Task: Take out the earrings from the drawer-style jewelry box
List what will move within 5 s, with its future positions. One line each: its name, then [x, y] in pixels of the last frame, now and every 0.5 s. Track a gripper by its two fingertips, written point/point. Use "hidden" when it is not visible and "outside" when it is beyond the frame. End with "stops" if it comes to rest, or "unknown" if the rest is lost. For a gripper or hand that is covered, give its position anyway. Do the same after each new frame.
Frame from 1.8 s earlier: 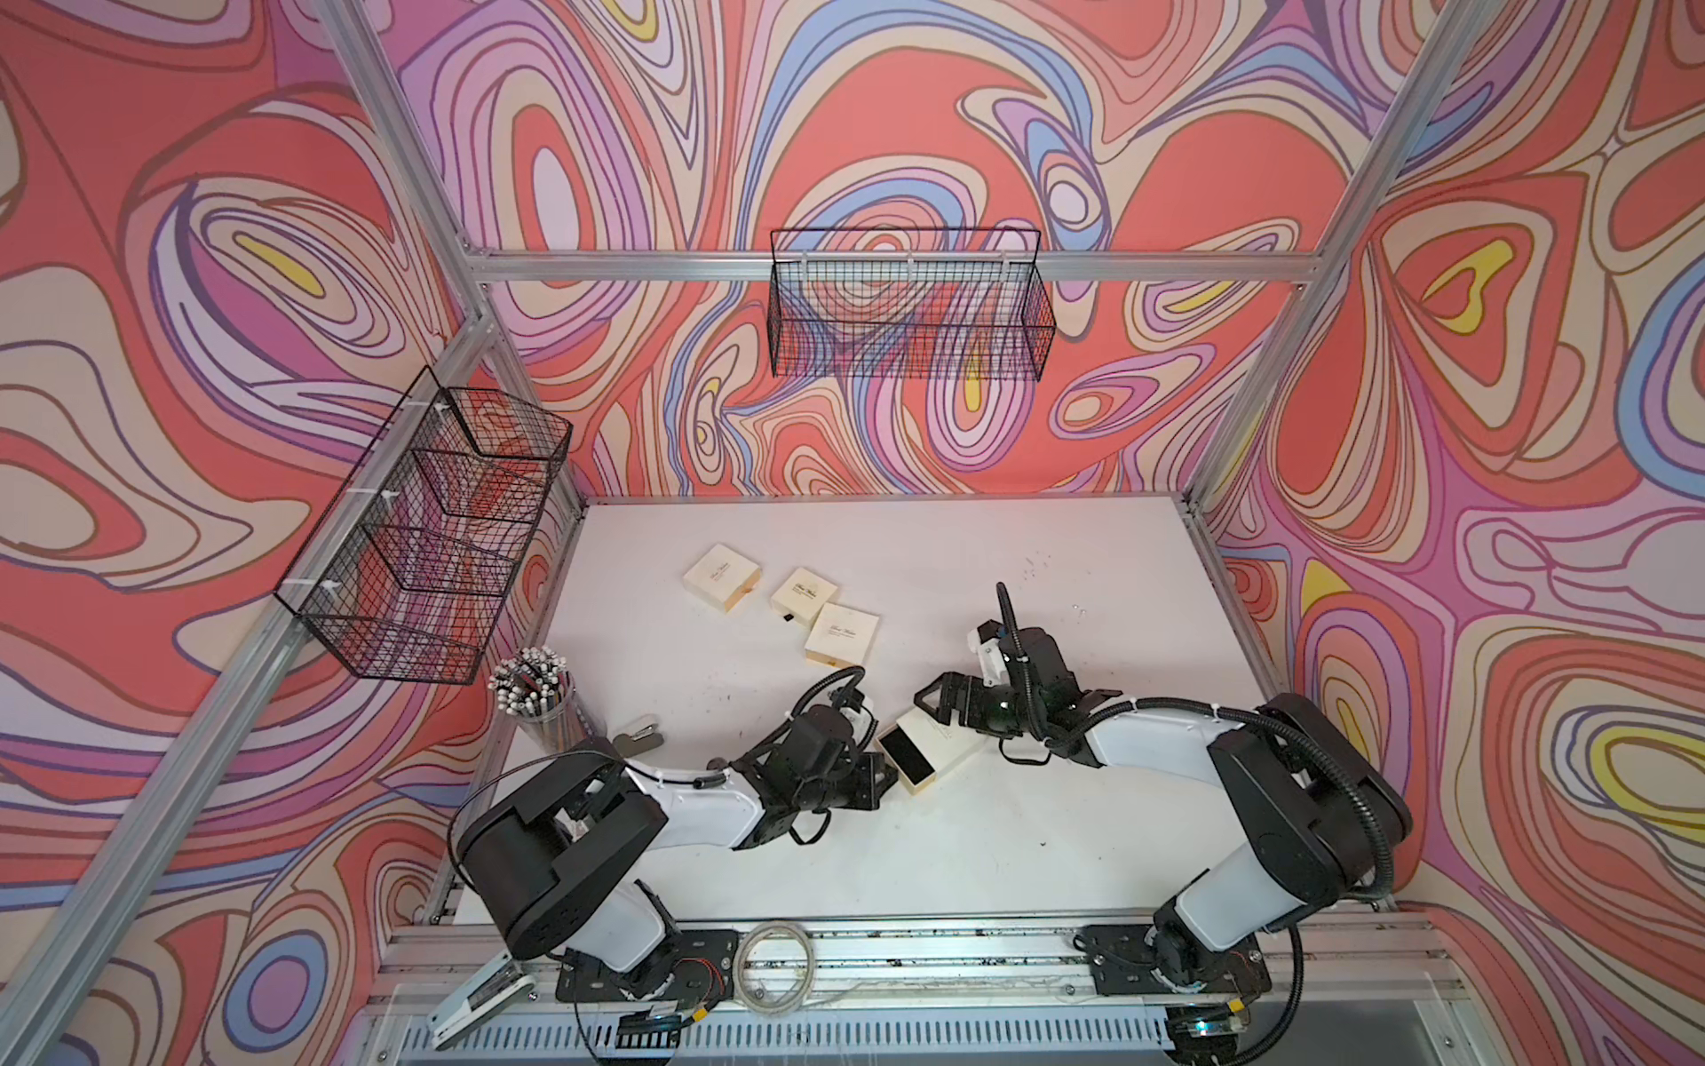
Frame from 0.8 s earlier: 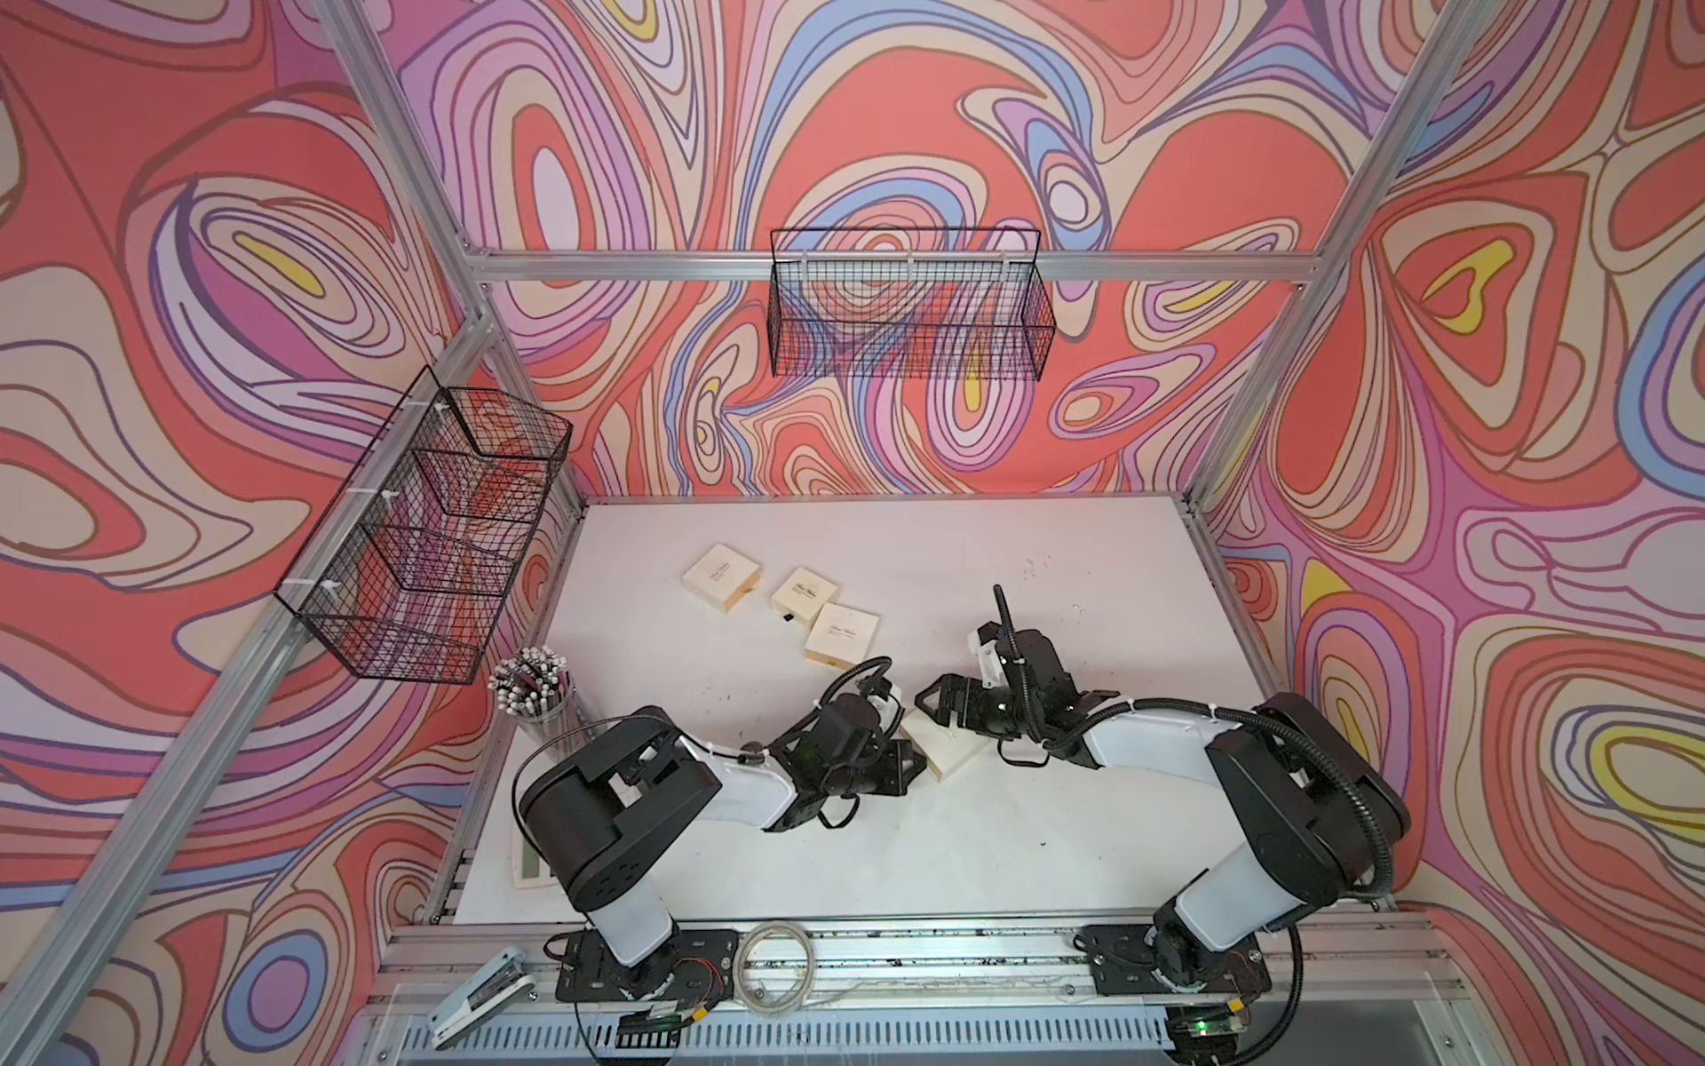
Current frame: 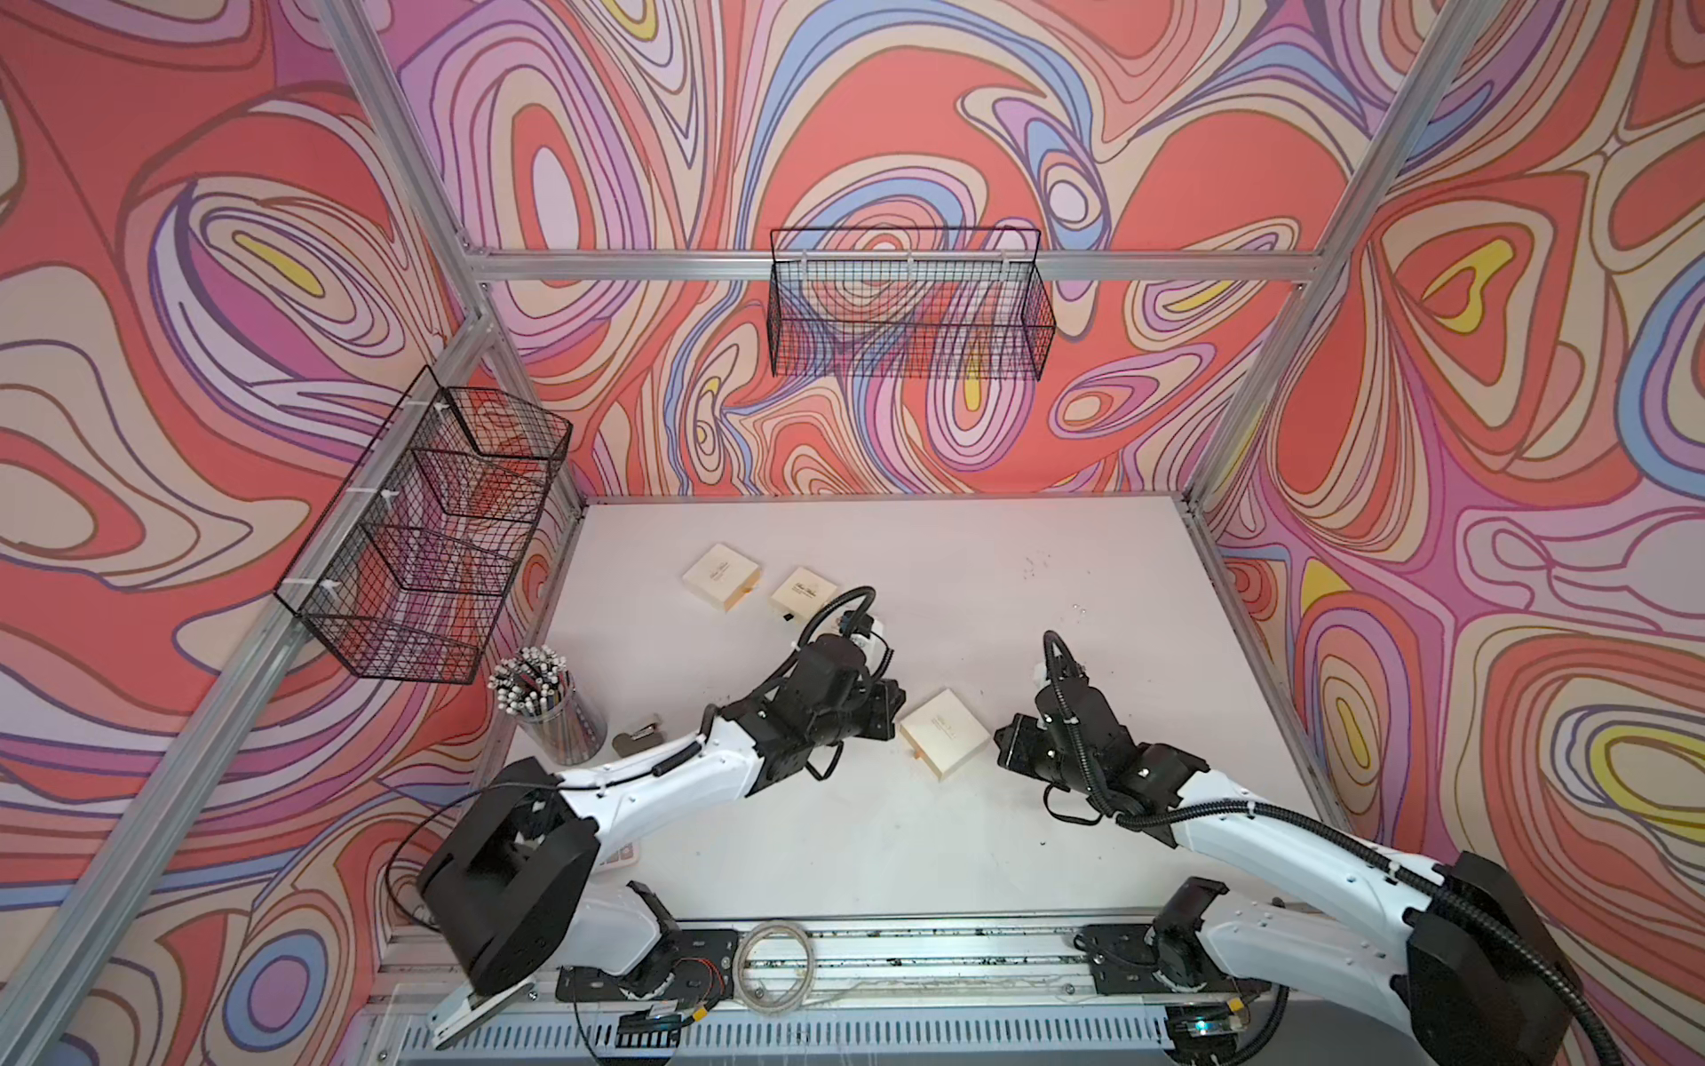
left gripper: [903, 706]/[903, 693] [919, 714]/[916, 696] [932, 728]/[930, 709] [931, 729]/[928, 717] [914, 741]/[911, 731] [903, 753]/[900, 742] [903, 760]/[899, 749] stops
right gripper: [996, 736]/[1002, 760] [980, 765]/[978, 786] [986, 736]/[983, 760] [997, 701]/[1000, 729] [973, 697]/[975, 730] [946, 704]/[946, 739] [934, 705]/[932, 740] [924, 706]/[921, 741] stops

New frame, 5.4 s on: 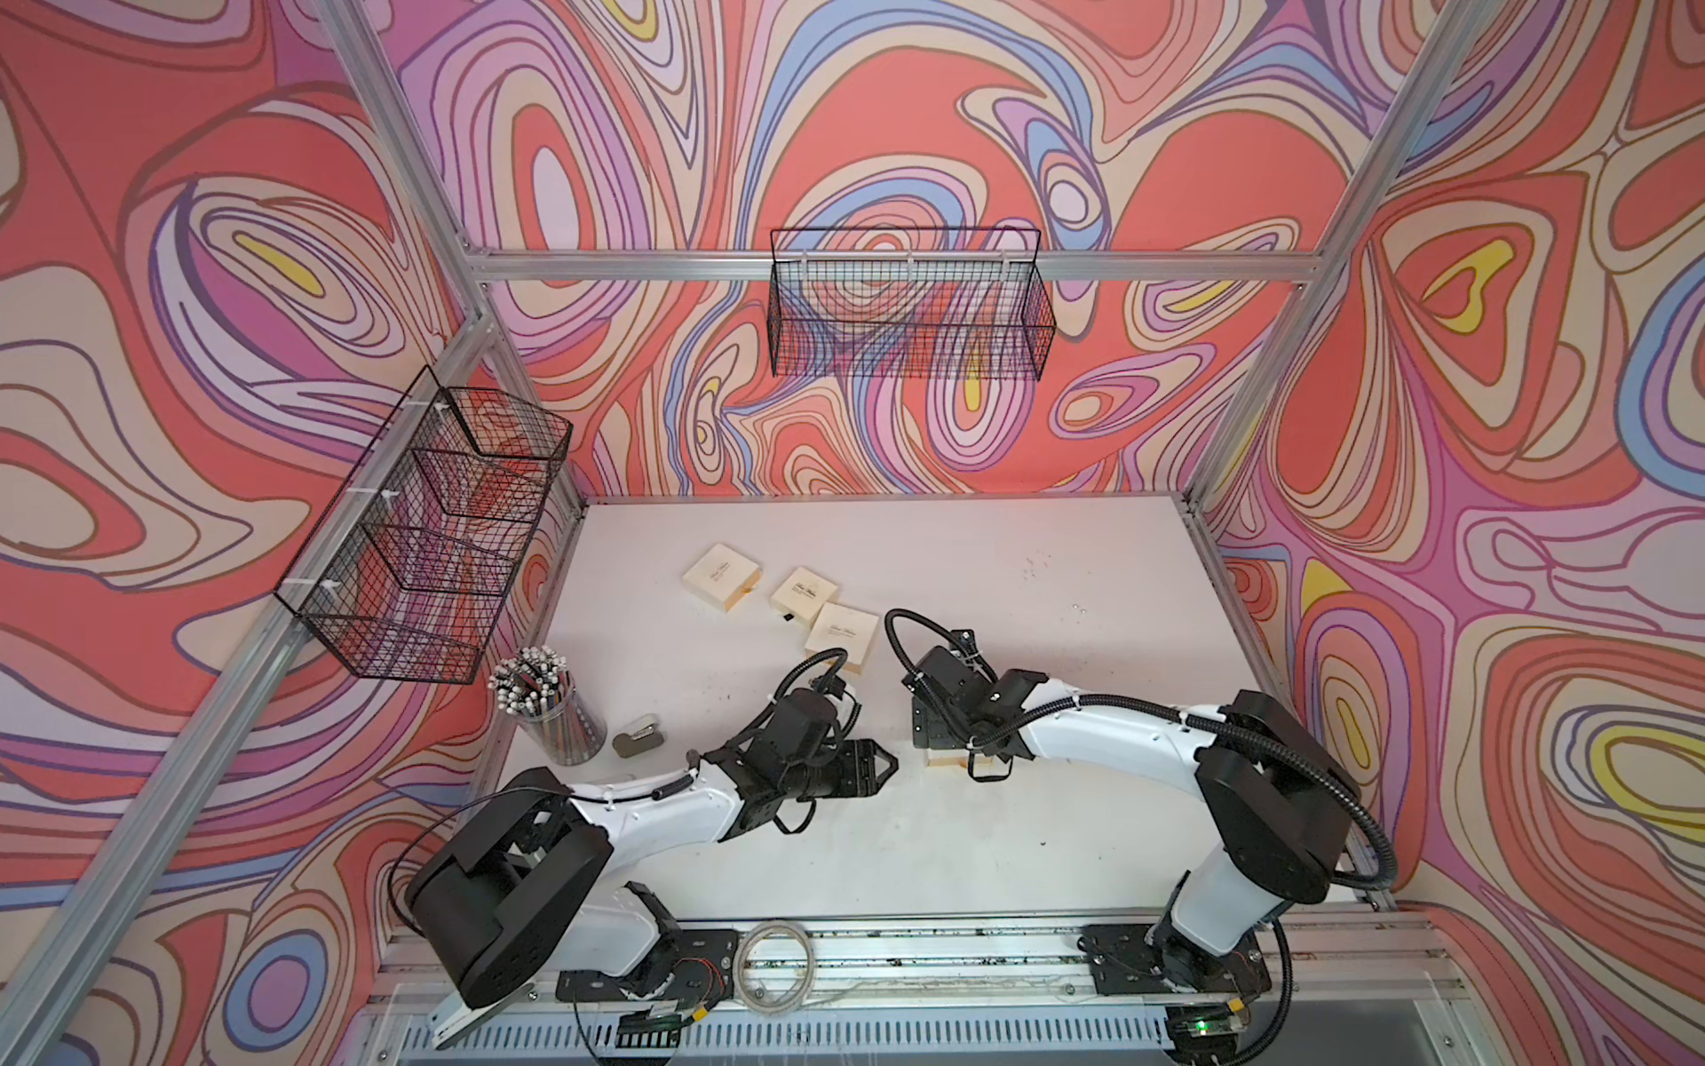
cream drawer-style jewelry box: [959, 730] [959, 730] [959, 730] [957, 725] [955, 722] [954, 722] [970, 710] [1002, 682] [1015, 664] stops
left gripper: [898, 768]/[892, 757] [898, 768]/[892, 757] [898, 768]/[892, 757] [903, 766]/[897, 755] [912, 757]/[906, 745] [922, 744]/[916, 730] [942, 722]/[937, 709] [975, 688]/[967, 674] [1004, 642]/[996, 624] [951, 629]/[946, 616] [916, 667]/[915, 653]
right gripper: [914, 709]/[916, 746] [914, 709]/[916, 746] [915, 709]/[916, 746] [913, 702]/[915, 740] [932, 705]/[934, 742] [967, 717]/[967, 752] [970, 699]/[969, 733] [988, 653]/[986, 682] [999, 605]/[1002, 634] [1015, 629]/[1026, 656] [974, 633]/[977, 662]

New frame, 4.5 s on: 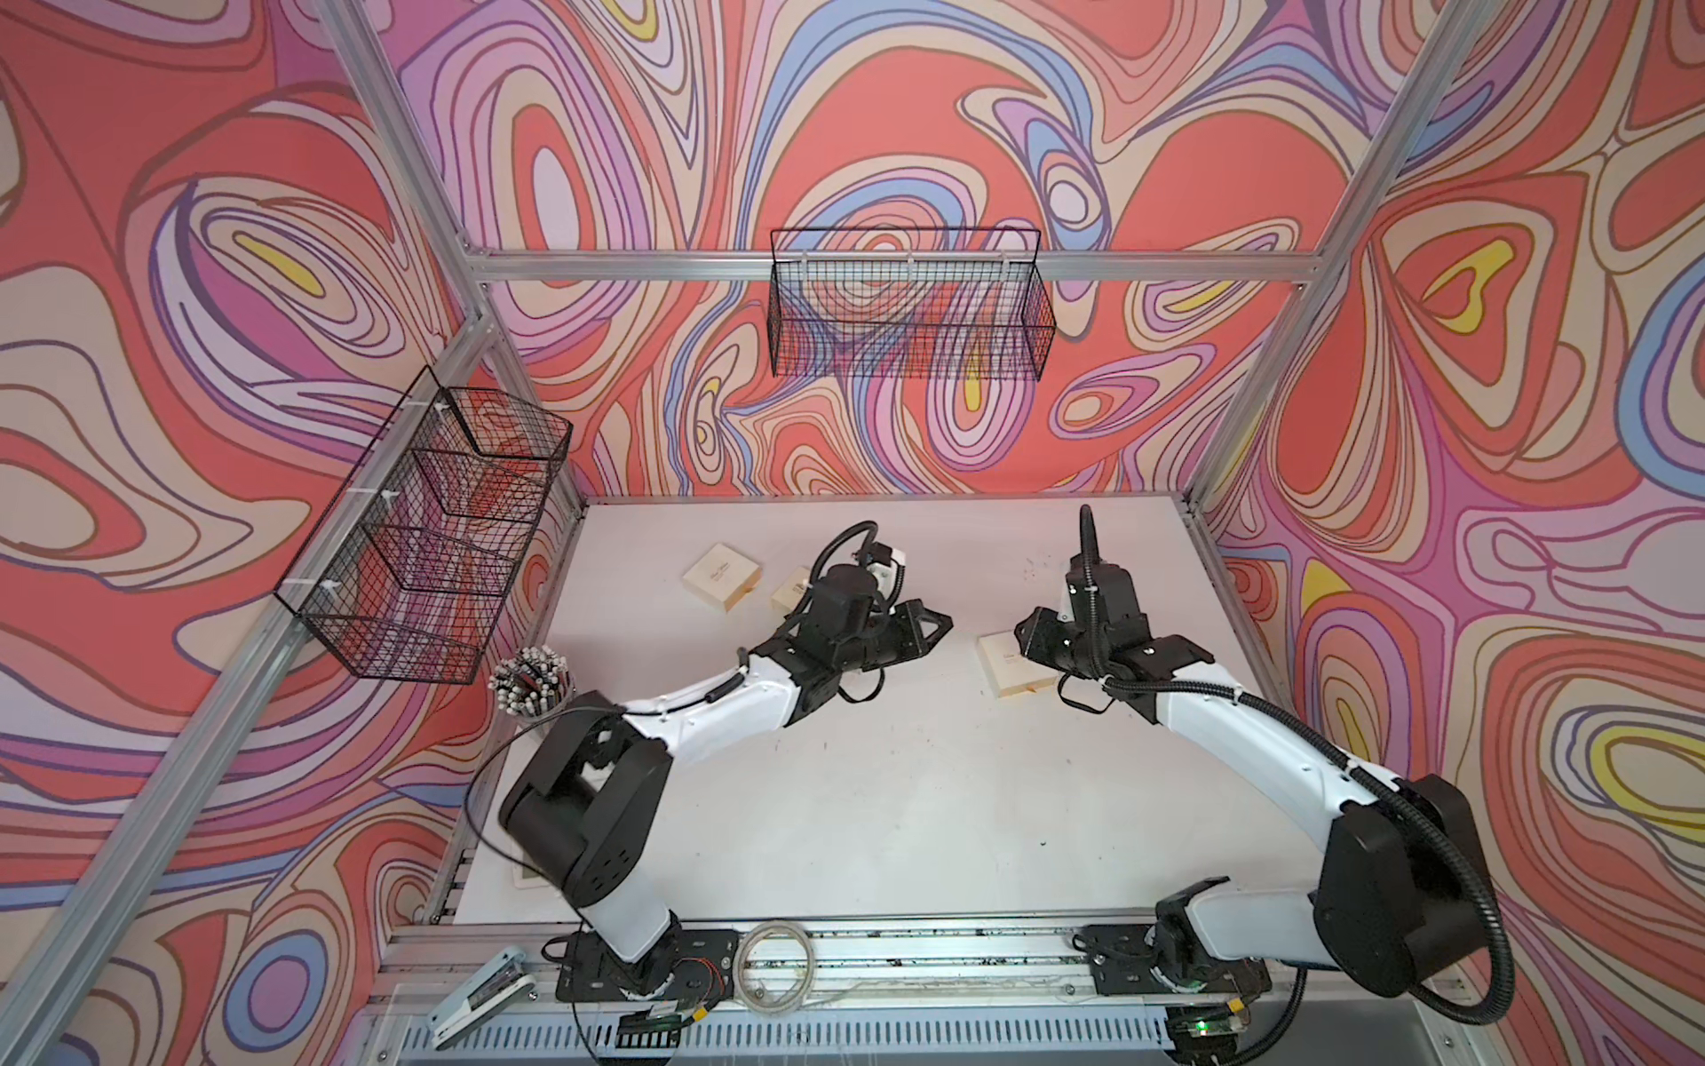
cream drawer-style jewelry box: [1015, 664] [1017, 661] [1026, 656] [1053, 650] [1055, 650] [1054, 648] hidden hidden hidden [1036, 621] [1036, 621]
left gripper: [951, 629]/[946, 616] [916, 667]/[915, 653] [888, 698]/[890, 682] [890, 699]/[892, 683] [893, 704]/[897, 687] [899, 709]/[904, 690] [900, 709]/[906, 690] [896, 697]/[900, 676] [885, 667]/[887, 642] [874, 637]/[874, 608] [871, 636]/[870, 608]
right gripper: [1015, 629]/[1026, 656] [974, 633]/[977, 662] [946, 632]/[943, 661] [975, 611]/[975, 641] [1008, 620]/[1010, 647] [1026, 638]/[1019, 661] [1012, 624]/[1005, 643] [1008, 614]/[1002, 636] [1003, 616]/[1008, 640] [999, 618]/[1015, 645] [1001, 632]/[1019, 661]

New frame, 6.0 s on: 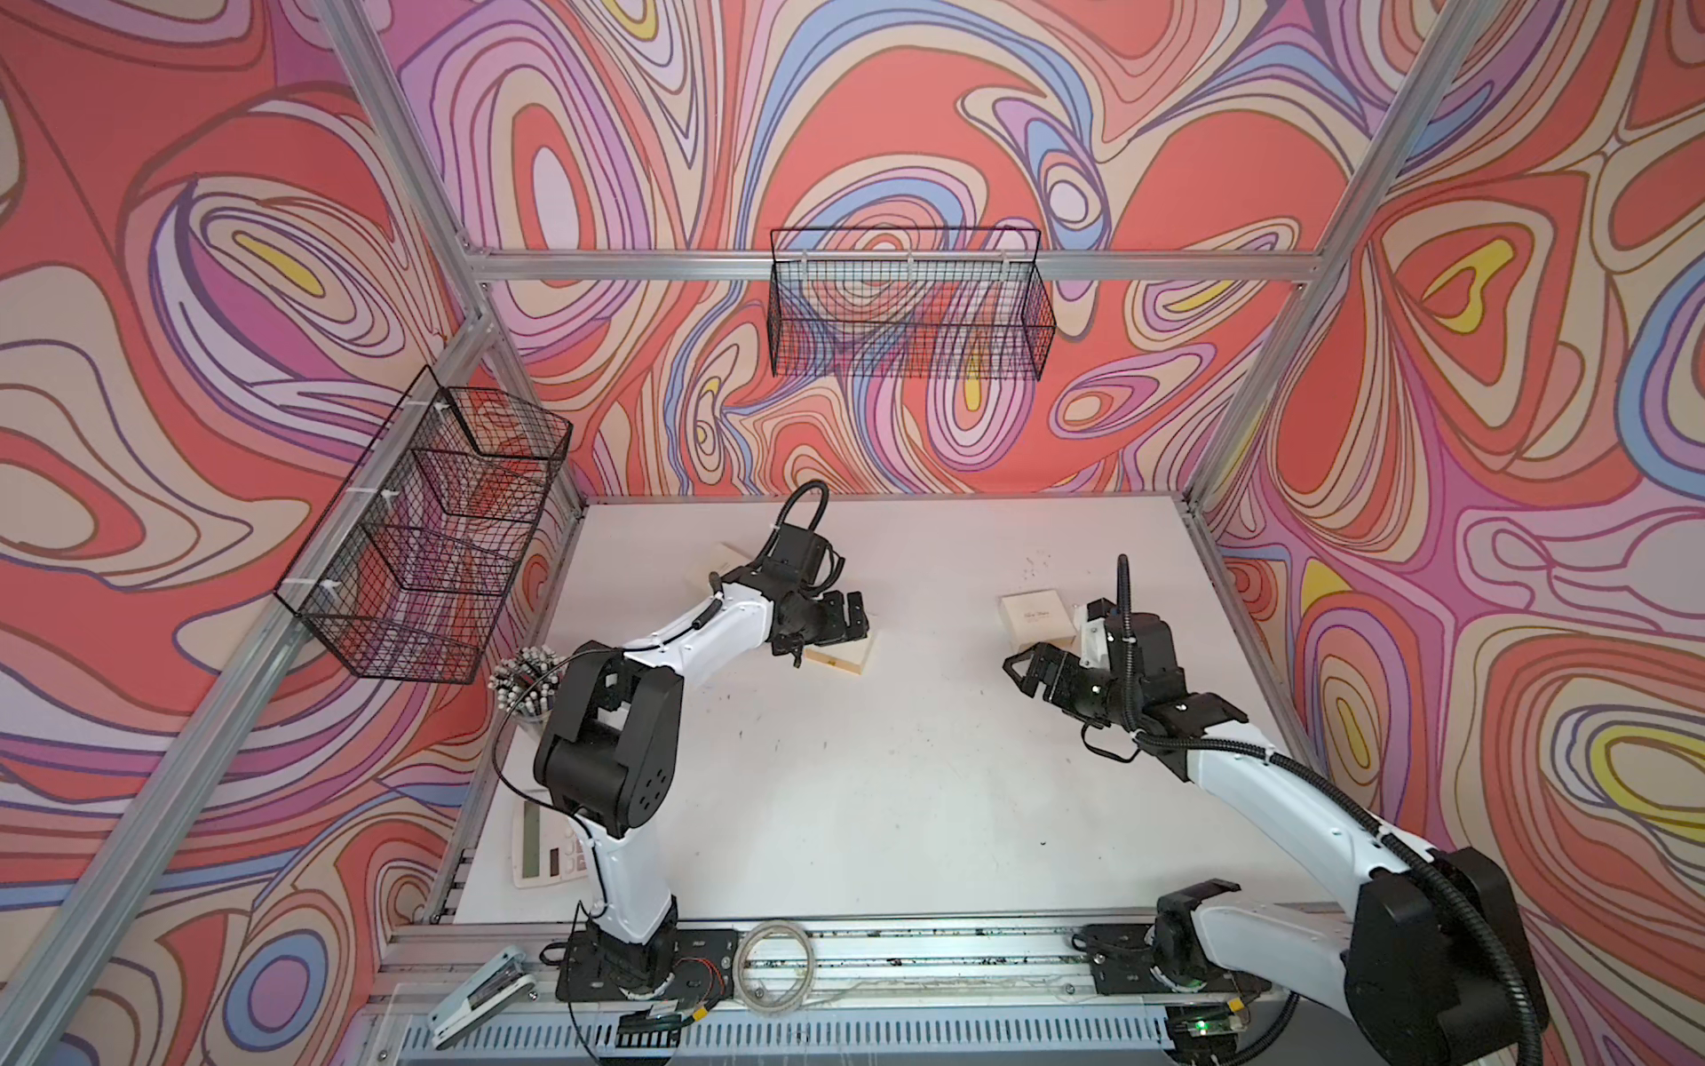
cream drawer-style jewelry box: [842, 645] [855, 640] [869, 635] [881, 637] [892, 650] [903, 664] [963, 700] [979, 702] [969, 701] [954, 701] [947, 702]
left gripper: [866, 634]/[863, 608] [872, 622]/[867, 596] [878, 610]/[871, 585] [888, 609]/[880, 585] [905, 626]/[896, 600] [922, 642]/[911, 616] [977, 685]/[966, 658] [969, 714]/[961, 690] [962, 693]/[953, 670] [958, 660]/[948, 638] [955, 653]/[945, 632]
right gripper: [1004, 661]/[1026, 693] [985, 648]/[1007, 677] [965, 634]/[989, 660] [956, 632]/[981, 657] [963, 646]/[989, 674] [970, 661]/[996, 690] [1002, 692]/[1022, 722] [1033, 696]/[1035, 719] [1022, 701]/[1022, 721] [1001, 708]/[1004, 727] [991, 707]/[999, 727]

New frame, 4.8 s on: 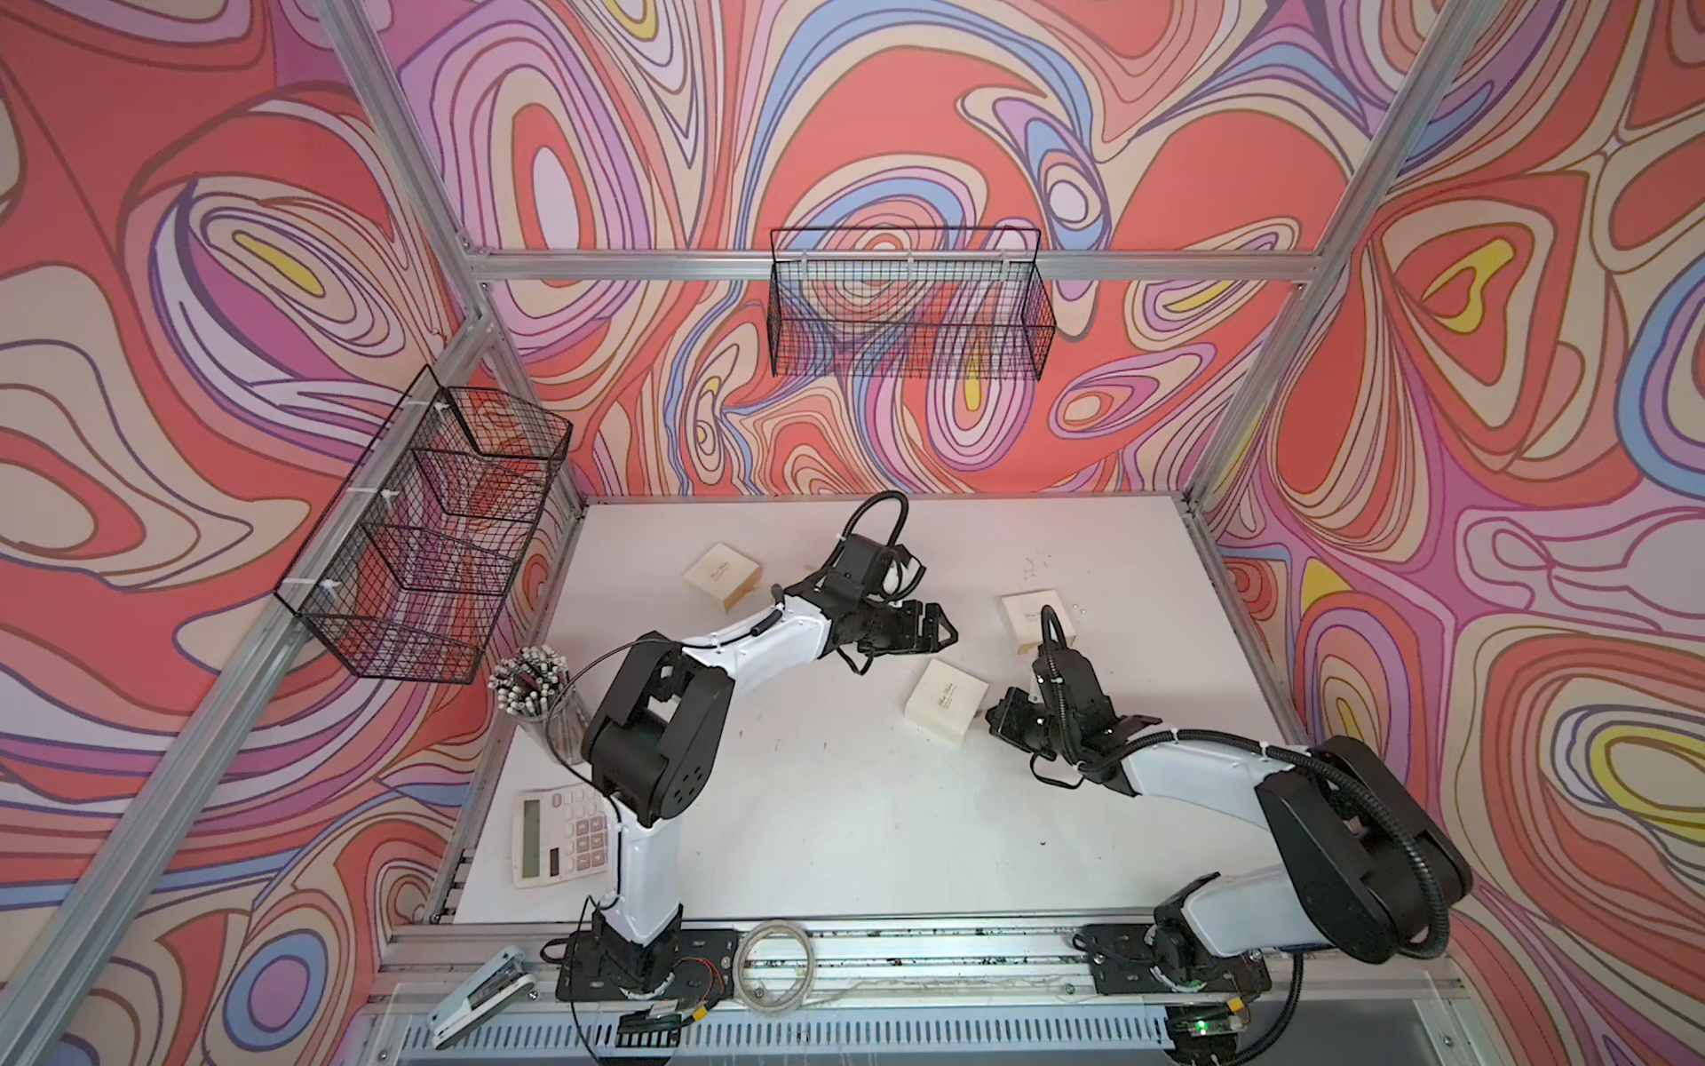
left gripper: [956, 640]/[946, 618] [954, 674]/[943, 653] [945, 698]/[935, 675] stops

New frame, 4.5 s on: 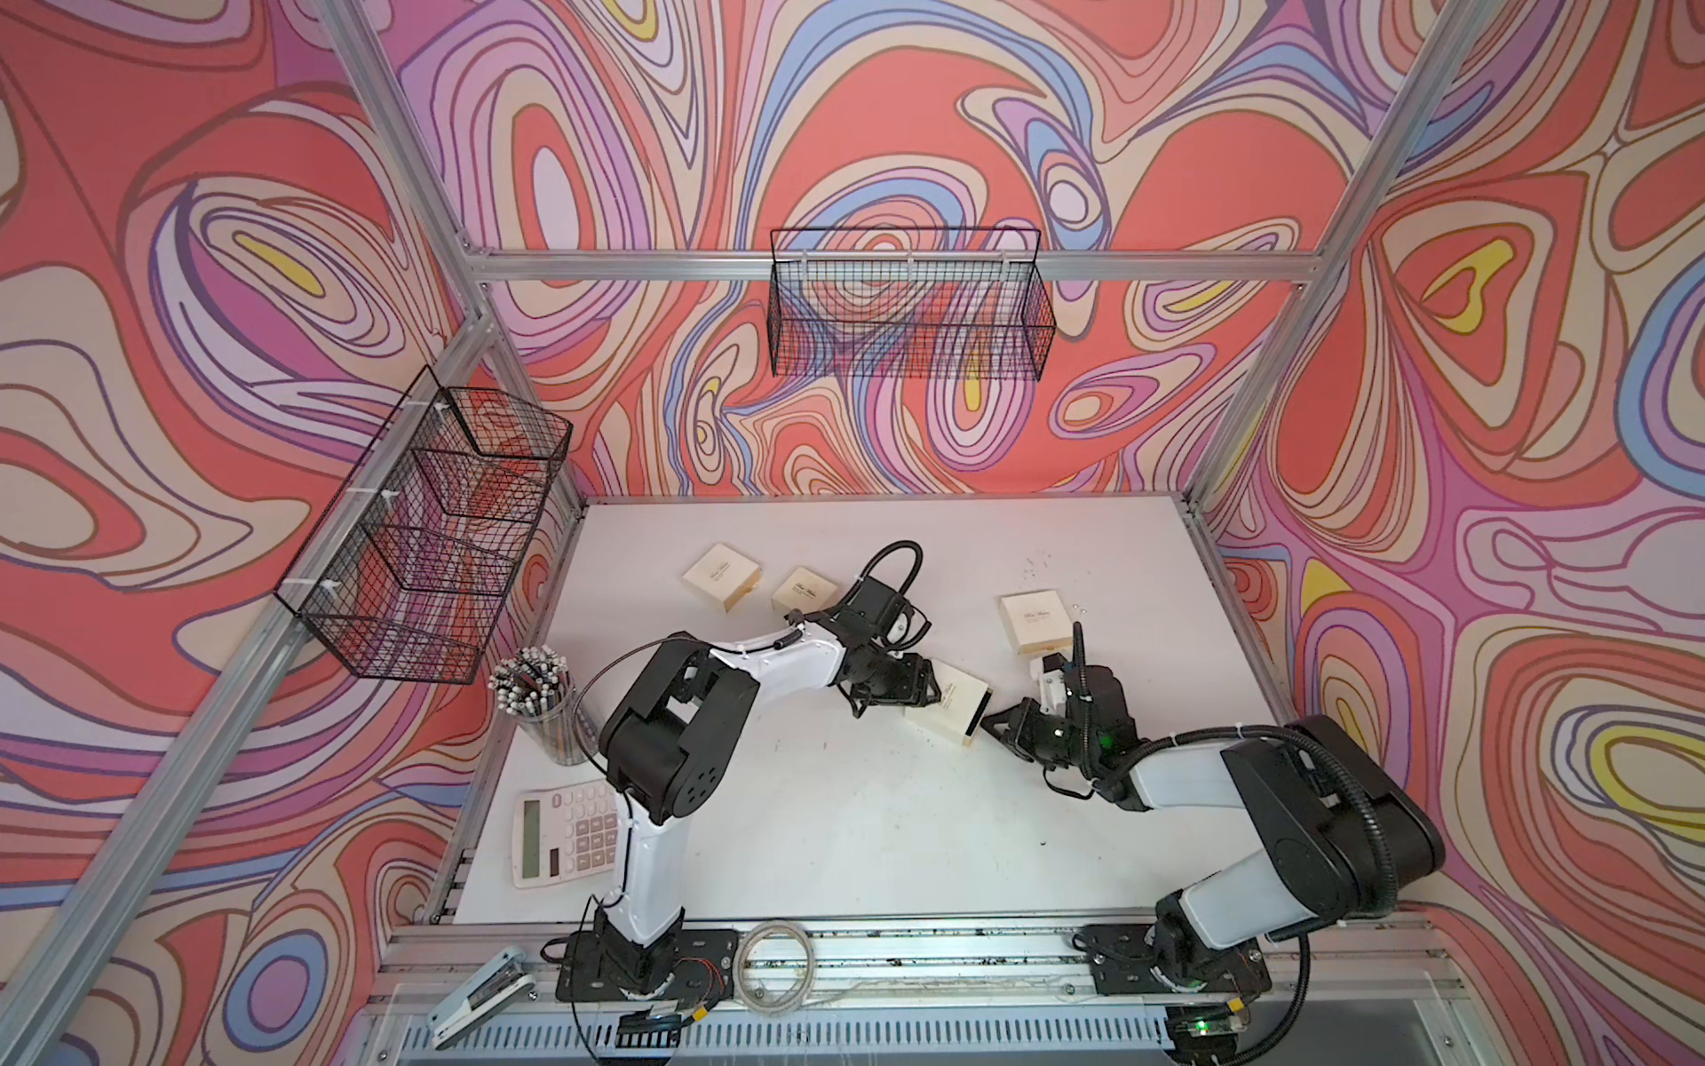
left gripper: [940, 701]/[932, 677] [940, 701]/[932, 677] [937, 701]/[929, 677] [922, 706]/[913, 683] [911, 730]/[898, 712] [913, 698]/[900, 680] [895, 684]/[884, 668] [931, 757]/[918, 741] [947, 752]/[936, 737] stops
right gripper: [980, 720]/[994, 733] [991, 718]/[1001, 732] [996, 712]/[1009, 730] [976, 666]/[999, 692] [940, 653]/[970, 674] [951, 684]/[980, 707] [956, 695]/[983, 722] [928, 663]/[955, 689] [913, 669]/[942, 693] stops

